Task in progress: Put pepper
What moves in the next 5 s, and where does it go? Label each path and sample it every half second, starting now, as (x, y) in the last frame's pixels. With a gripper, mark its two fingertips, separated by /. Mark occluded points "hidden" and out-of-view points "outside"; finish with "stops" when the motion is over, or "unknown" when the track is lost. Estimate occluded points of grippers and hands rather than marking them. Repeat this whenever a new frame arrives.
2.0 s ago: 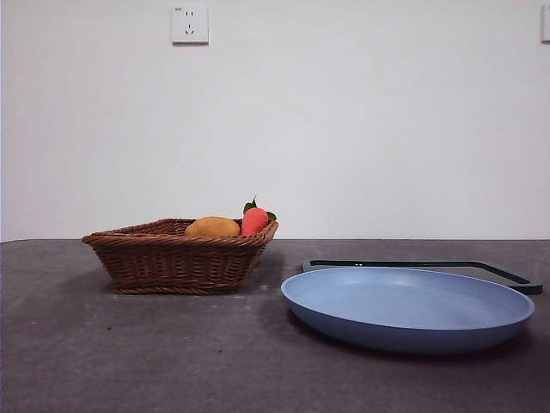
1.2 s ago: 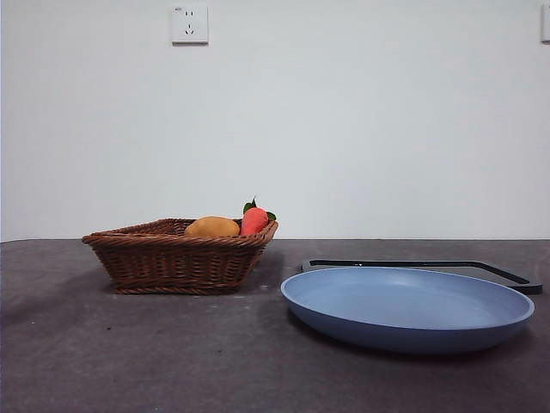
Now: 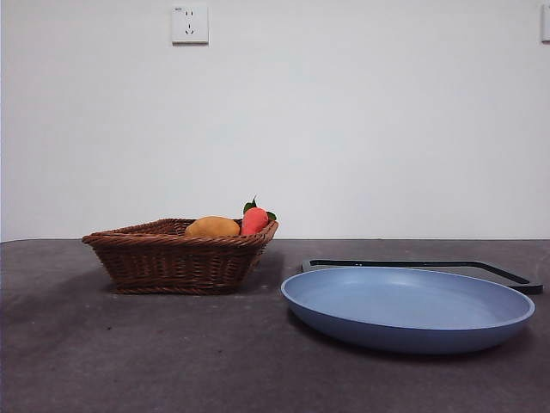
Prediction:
blue plate: (407, 310) (407, 310) (407, 310) (399, 305) (416, 210) (470, 111) (477, 98) (477, 98) (475, 107) (452, 160) (426, 189)
green pepper: hidden hidden hidden hidden hidden hidden hidden hidden hidden (255, 102) (375, 104)
left gripper: outside outside outside outside (45, 86)/(88, 44) (163, 166)/(209, 155) (177, 252)/(219, 248) (176, 266)/(208, 263) (184, 229)/(206, 229) (239, 107)/(272, 109) (353, 114)/(395, 113)
right gripper: outside (504, 149)/(548, 165) (480, 282)/(526, 298) (484, 298)/(495, 304) (493, 206)/(504, 213) outside outside outside outside outside (512, 189)/(521, 195)

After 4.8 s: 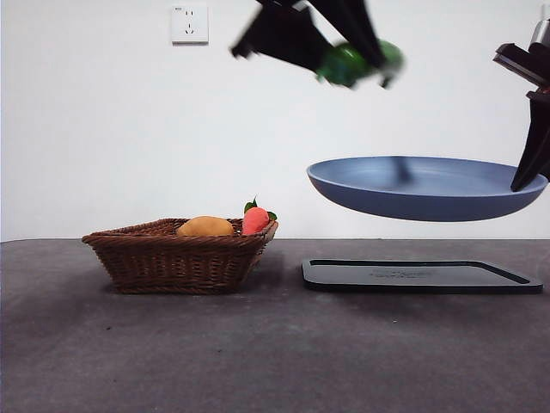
blue plate: (427, 188) (423, 191) (423, 184) (425, 189) (408, 233) (411, 255) (413, 262) stops
green pepper: (359, 63) (402, 174) (419, 174) (425, 183) (411, 231) (413, 253) (416, 259) stops
left gripper: (339, 72)/(382, 67) (378, 183)/(416, 189) (370, 171)/(421, 176) outside outside outside outside outside outside outside outside
right gripper: (514, 190)/(522, 196) (510, 187)/(519, 194) (511, 185)/(520, 192) (510, 190)/(519, 196) (481, 232)/(488, 237) (478, 254)/(489, 261) (494, 185)/(516, 193) outside outside outside outside

